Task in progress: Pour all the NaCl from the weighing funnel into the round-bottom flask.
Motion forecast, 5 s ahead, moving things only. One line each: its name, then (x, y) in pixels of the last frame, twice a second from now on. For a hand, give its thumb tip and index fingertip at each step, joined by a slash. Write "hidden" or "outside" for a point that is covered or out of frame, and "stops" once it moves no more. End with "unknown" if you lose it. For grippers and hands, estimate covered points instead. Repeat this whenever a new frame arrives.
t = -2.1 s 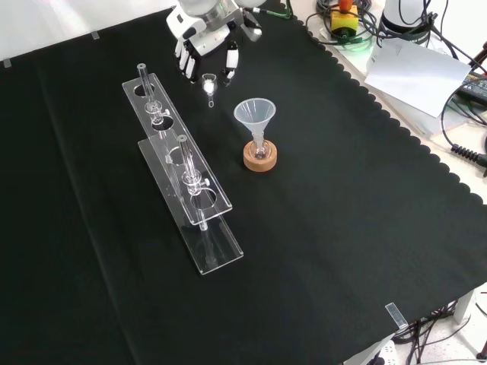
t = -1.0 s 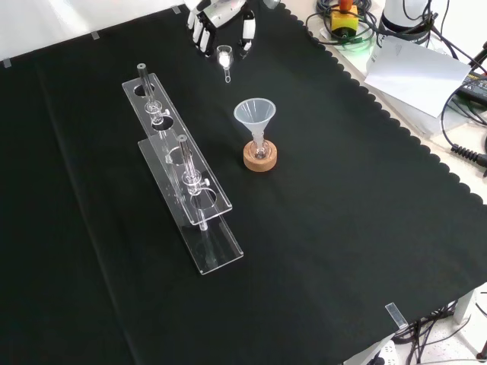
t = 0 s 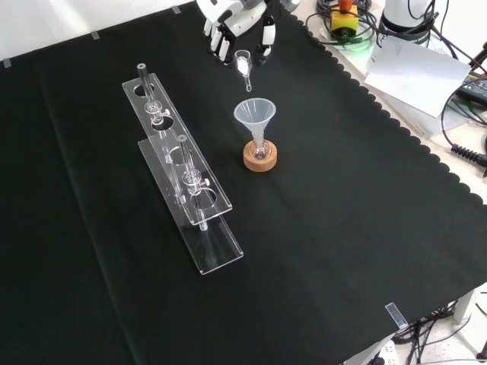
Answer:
glass weighing funnel: (244, 67) (245, 71) (245, 75) (244, 74) (245, 75) stops
five-fingered robot hand: (259, 64)/(228, 64) (260, 67)/(228, 69) (260, 71)/(228, 74) stops

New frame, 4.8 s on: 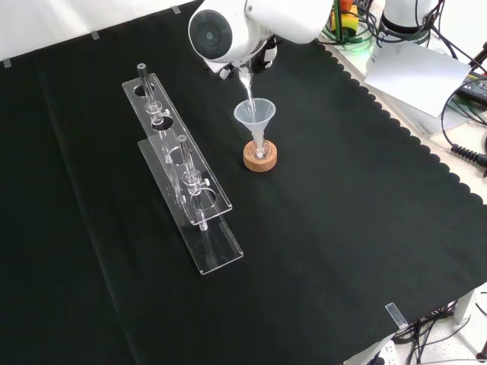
glass weighing funnel: (246, 78) (246, 79) (247, 79) (247, 79) (248, 80) (249, 82) (250, 82) (250, 83) (250, 84) stops

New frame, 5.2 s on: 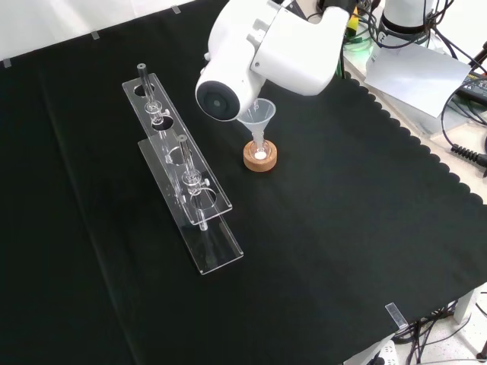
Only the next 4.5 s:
glass weighing funnel: (253, 87) (254, 88) (254, 88) (254, 88) (253, 87) (253, 85) (251, 82) (248, 79) (245, 76) (242, 73)
five-fingered robot hand: (263, 77)/(237, 83) (263, 78)/(237, 84) (263, 78)/(237, 84) (263, 78)/(237, 84) (263, 76)/(237, 82) (262, 74)/(236, 80) (261, 73)/(235, 78) (260, 72)/(232, 76) (259, 70)/(229, 73) (257, 68)/(226, 71)

